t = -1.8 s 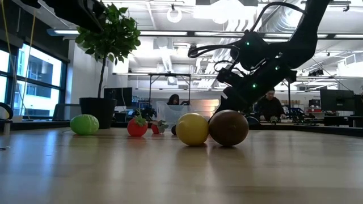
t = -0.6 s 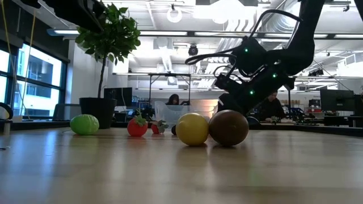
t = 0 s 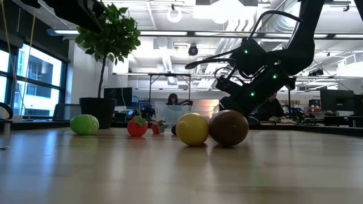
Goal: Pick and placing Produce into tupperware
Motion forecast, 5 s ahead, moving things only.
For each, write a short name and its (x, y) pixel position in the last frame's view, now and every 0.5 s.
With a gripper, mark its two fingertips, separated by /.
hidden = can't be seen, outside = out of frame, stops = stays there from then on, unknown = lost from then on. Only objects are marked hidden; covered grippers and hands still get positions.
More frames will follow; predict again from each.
robot's right gripper: (208, 132)/(212, 131) (207, 131)/(210, 131) (207, 132)/(210, 131) (207, 131)/(209, 131) (206, 131)/(208, 131) (203, 126)/(204, 127) (191, 75)/(191, 78) (183, 57)/(185, 59) (185, 107)/(187, 108) (187, 116)/(190, 117) (189, 122)/(192, 123)

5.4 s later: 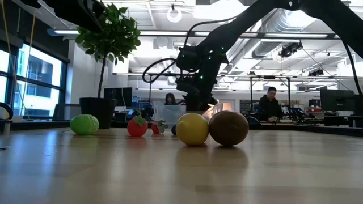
robot's right gripper: (187, 122)/(191, 123) (186, 118)/(191, 120) (186, 78)/(190, 82) (209, 45)/(215, 51) (222, 47)/(233, 52) (240, 60)/(254, 68) (234, 54)/(252, 63) (229, 61)/(248, 70) (227, 73)/(248, 82) (217, 89)/(241, 100) (217, 94)/(252, 108)

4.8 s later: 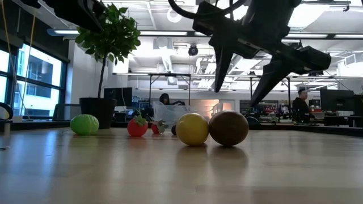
brown kiwi: (229, 128) (229, 128) (229, 128) (235, 129) (248, 129) (252, 129) (258, 129) (263, 129) (263, 129) (258, 121) (230, 79)
yellow lemon: (192, 129) (192, 129) (192, 129) (180, 129) (179, 129) (181, 129) (183, 129) (185, 130) (183, 130) stops
robot's right gripper: (218, 93)/(250, 106) (216, 111)/(252, 123) (210, 115)/(245, 127) (215, 128)/(252, 138) (226, 135)/(262, 142) (227, 139)/(261, 145) (236, 141)/(269, 145) (242, 143)/(268, 144) (242, 142)/(268, 144) (239, 141)/(263, 143) (215, 96)/(235, 104)

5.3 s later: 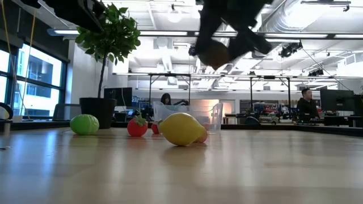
brown kiwi: (214, 54) (209, 62) (204, 73) (200, 95) (199, 109) (201, 112) (200, 114) (199, 115) (200, 120) stops
robot's right gripper: (196, 58)/(213, 70) (187, 50)/(199, 59) (194, 78)/(203, 84) (191, 101)/(199, 103) (193, 115)/(201, 116) (195, 119)/(203, 119) (194, 120)/(203, 121) (192, 120)/(201, 121) (190, 119)/(200, 121) (191, 100)/(201, 104) (193, 46)/(199, 56)

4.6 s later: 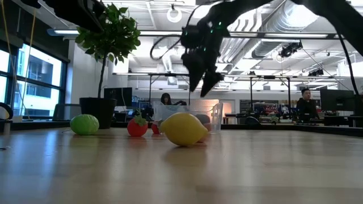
robot's right gripper: (191, 92)/(201, 97) (194, 33)/(198, 45) outside/(178, 4) outside/(175, 14) (205, 41)/(188, 57) (194, 68)/(183, 84) (188, 95)/(180, 104) (183, 105)/(175, 112) (188, 125)/(178, 131) (187, 127)/(178, 132) (185, 132)/(177, 135)

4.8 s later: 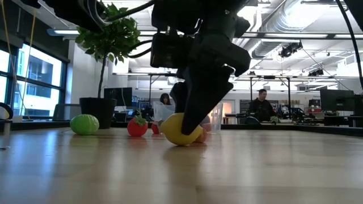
yellow lemon: (181, 129) (181, 129) (181, 129) (181, 129) (181, 129) (179, 126) (167, 95) (168, 30) (190, 42) (187, 98) (188, 115)
robot's right gripper: (186, 132)/(177, 136) (187, 133)/(177, 136) (188, 135)/(177, 135) (188, 137)/(177, 135) (188, 137)/(178, 135) (188, 136)/(178, 135) (168, 101)/(160, 106) (164, 20)/(166, 29) (183, 43)/(188, 48) (182, 102)/(186, 104) (183, 119)/(185, 120)

